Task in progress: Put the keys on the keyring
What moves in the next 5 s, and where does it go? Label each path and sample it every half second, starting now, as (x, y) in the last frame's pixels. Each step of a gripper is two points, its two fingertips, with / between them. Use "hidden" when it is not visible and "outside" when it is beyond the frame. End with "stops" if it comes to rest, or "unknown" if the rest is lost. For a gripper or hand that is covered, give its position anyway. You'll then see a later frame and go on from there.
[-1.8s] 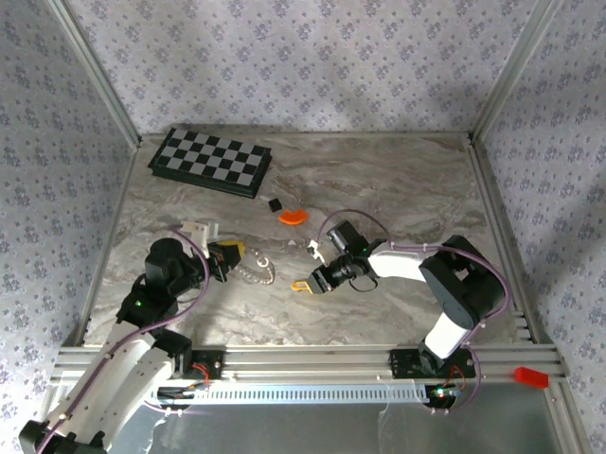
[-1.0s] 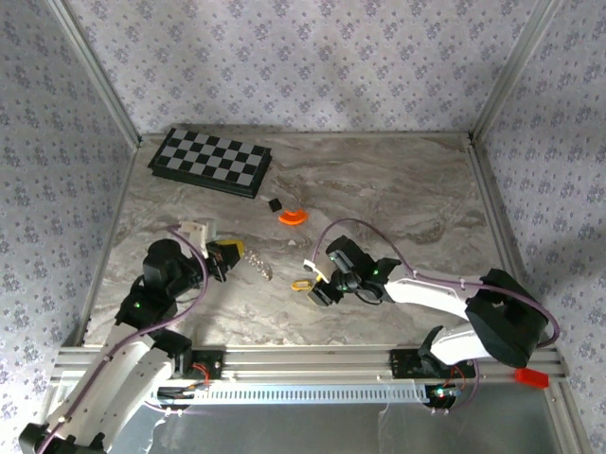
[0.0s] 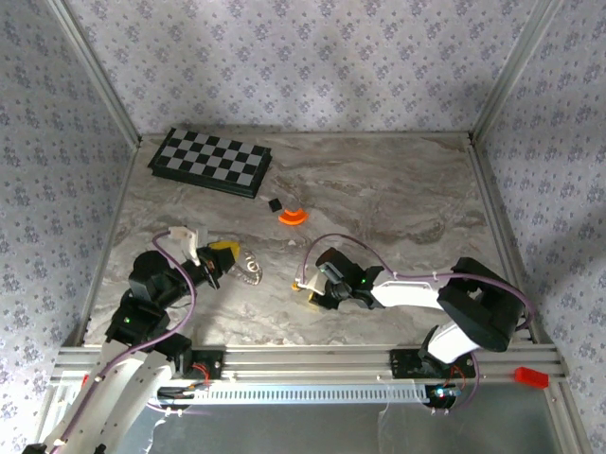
robot's right gripper: (312, 296)/(315, 286) (309, 290)/(312, 282) (311, 287)/(312, 281) (310, 286)/(311, 285) (304, 277)/(304, 277) (320, 292)/(320, 292) (327, 301)/(327, 300) (326, 302)/(327, 301) (318, 302)/(332, 290) (325, 304)/(343, 297) (325, 296)/(339, 291)

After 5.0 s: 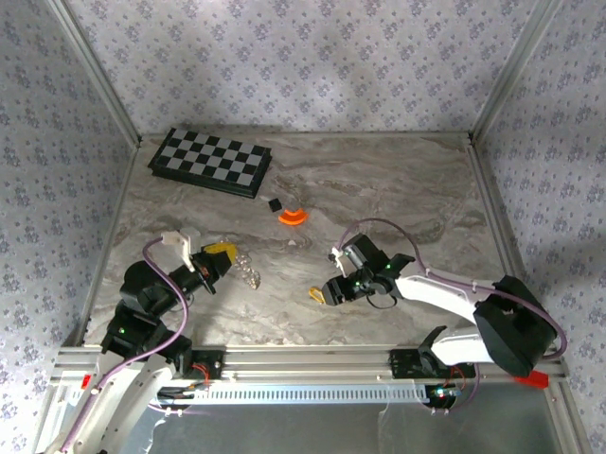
metal keyring plate with rings: (240, 263) (240, 263) (240, 263) (240, 263) (240, 263) (240, 263) (241, 263) (245, 265) (260, 281) (274, 298) (282, 308)
key with yellow tag: (320, 309) (320, 309) (319, 309) (319, 309) (319, 309) (320, 309) (317, 303) (307, 302) (307, 303) (311, 301) (312, 298)
robot's left gripper: (233, 246)/(234, 246) (233, 246)/(234, 246) (233, 246)/(234, 246) (234, 246)/(234, 246) (233, 246)/(234, 246) (233, 246)/(234, 246) (235, 246)/(235, 246) (239, 248)/(239, 248) (248, 258)/(248, 258) (276, 287)/(276, 288) (283, 292)/(283, 292)
robot's right gripper: (325, 296)/(339, 291) (325, 301)/(336, 297) (324, 302)/(331, 299) (323, 301)/(328, 299) (324, 301)/(327, 299) (325, 301)/(326, 301) (320, 297)/(320, 297) (308, 300)/(308, 299) (316, 305)/(316, 304) (314, 292)/(314, 292) (307, 295)/(307, 295)

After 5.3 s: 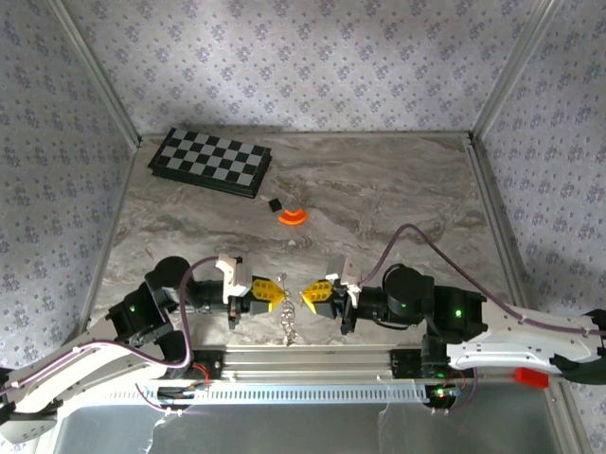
metal keyring plate with rings: (286, 308) (288, 310) (290, 307) (289, 308) (288, 309) (292, 311) stops
key with yellow tag: (307, 302) (302, 300) (300, 302) (302, 302) (302, 302) (312, 306) (321, 310) (315, 311) (308, 311) stops
robot's left gripper: (285, 293)/(285, 293) (286, 297)/(286, 297) (286, 295)/(286, 296) (285, 296)/(285, 296) (285, 296)/(285, 296) (295, 304)/(295, 304) (296, 298)/(296, 298) (293, 301)/(293, 301) stops
robot's right gripper: (304, 295)/(304, 295) (299, 294)/(299, 294) (299, 296)/(300, 296) (297, 298)/(297, 298) (299, 297)/(299, 296) (309, 299)/(309, 299) (320, 305)/(320, 305) (313, 302)/(313, 302) (305, 309)/(305, 309) (305, 307)/(305, 306) (307, 303)/(307, 303)

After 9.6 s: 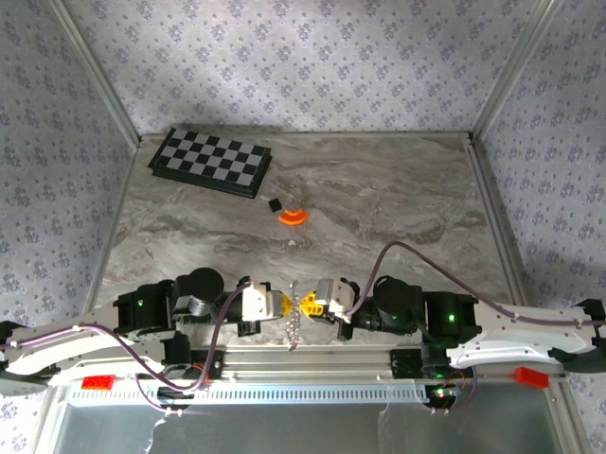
robot's right gripper: (302, 304)/(302, 304) (301, 305)/(302, 304) (300, 305)/(300, 304) (300, 306)/(300, 306) (300, 307)/(300, 307) (298, 317)/(298, 316) (306, 311)/(306, 311) stops

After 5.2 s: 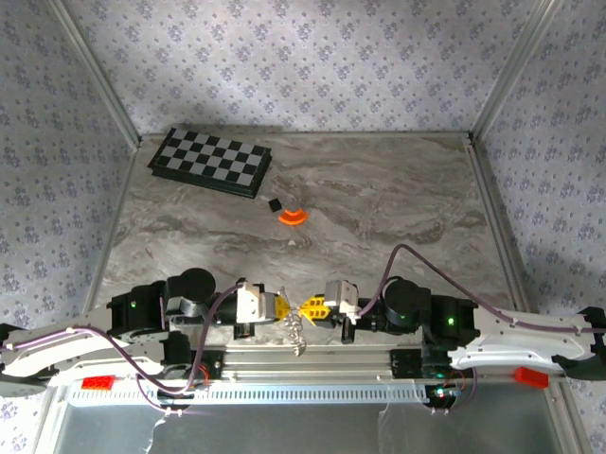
metal keyring plate with rings: (292, 320) (291, 318) (286, 319) (286, 321) (288, 320) (287, 319) (287, 322) (290, 321) (293, 317) (297, 312) (301, 307)
robot's left gripper: (288, 307)/(288, 307) (287, 307)/(287, 308) (286, 308)/(286, 308) (286, 308)/(286, 308) (287, 308)/(287, 308) (287, 308)/(287, 308) (289, 309)/(289, 309) (291, 308)/(291, 309) (293, 305)/(293, 305) (297, 296)/(297, 297) (300, 294)/(300, 294)

